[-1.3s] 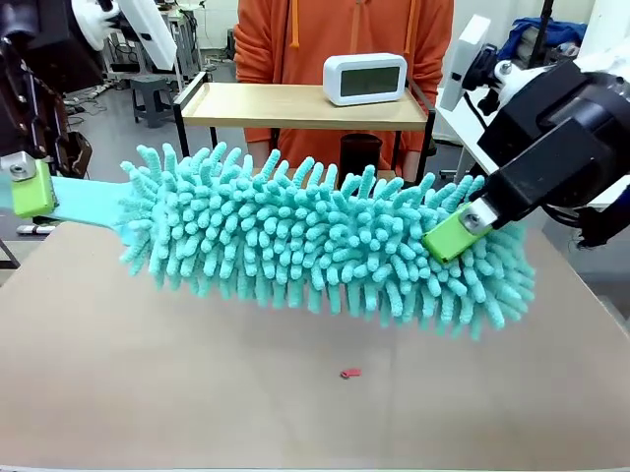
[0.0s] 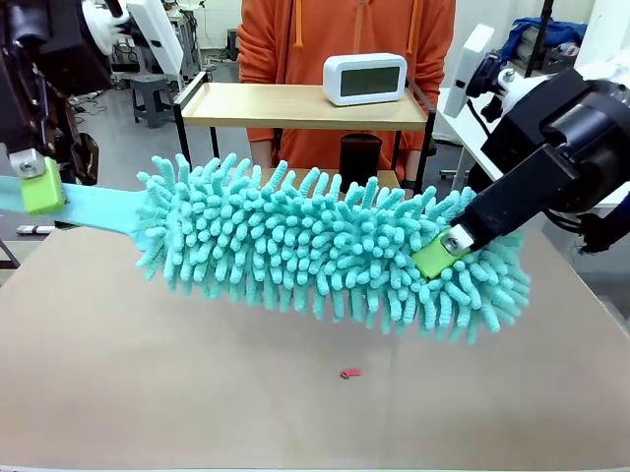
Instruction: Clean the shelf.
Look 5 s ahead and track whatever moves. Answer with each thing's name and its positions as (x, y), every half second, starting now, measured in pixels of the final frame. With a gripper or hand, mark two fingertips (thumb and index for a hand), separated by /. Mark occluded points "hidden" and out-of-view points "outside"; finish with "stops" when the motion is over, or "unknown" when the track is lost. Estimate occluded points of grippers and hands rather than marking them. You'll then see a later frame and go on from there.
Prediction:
turquoise microfiber duster: (303, 242) (402, 166) (502, 89) (580, 101) (592, 167) (582, 190) (581, 187) (551, 149) (502, 88) (426, 50) (363, 47)
human hand on the right: (405, 205)/(409, 222) (404, 205)/(409, 222) (404, 205)/(408, 221) (406, 208)/(410, 225) (470, 199)/(455, 213) (518, 179)/(494, 191) (529, 158)/(511, 170) (509, 138)/(499, 150) (468, 118)/(467, 131) outside outside
human hand on the left: (273, 192)/(267, 209) (273, 192)/(267, 209) (273, 192)/(267, 209) (273, 192)/(267, 209) (274, 192)/(268, 210) (275, 192)/(269, 210) (275, 191)/(270, 209) (276, 191)/(270, 208) (276, 191)/(270, 208) (272, 191)/(266, 209) (253, 195)/(247, 212)
robot's left gripper: (25, 192)/(80, 222) (36, 83)/(82, 136) outside outside outside outside outside outside outside outside/(4, 122) (65, 169)/(83, 221)
robot's right gripper: (409, 274)/(413, 269) (439, 259)/(444, 252) (573, 174)/(581, 164) outside outside outside outside outside outside (590, 217)/(602, 160) (499, 199)/(510, 137)

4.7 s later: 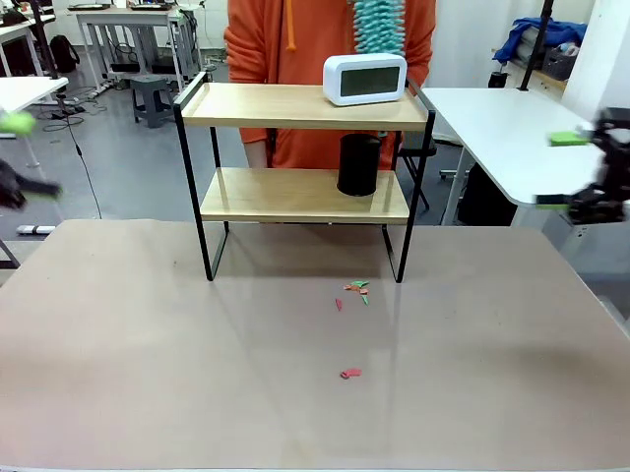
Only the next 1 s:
turquoise microfiber duster: (379, 49) (352, 45) (363, 45)
human hand on the left: (269, 192)/(263, 209) (243, 197)/(237, 213) (249, 198)/(243, 214)
robot's left gripper: (30, 131)/(59, 190) (52, 157)/(73, 211) (48, 154)/(70, 208)
robot's right gripper: (532, 202)/(544, 143) (513, 200)/(525, 139) (518, 200)/(529, 139)

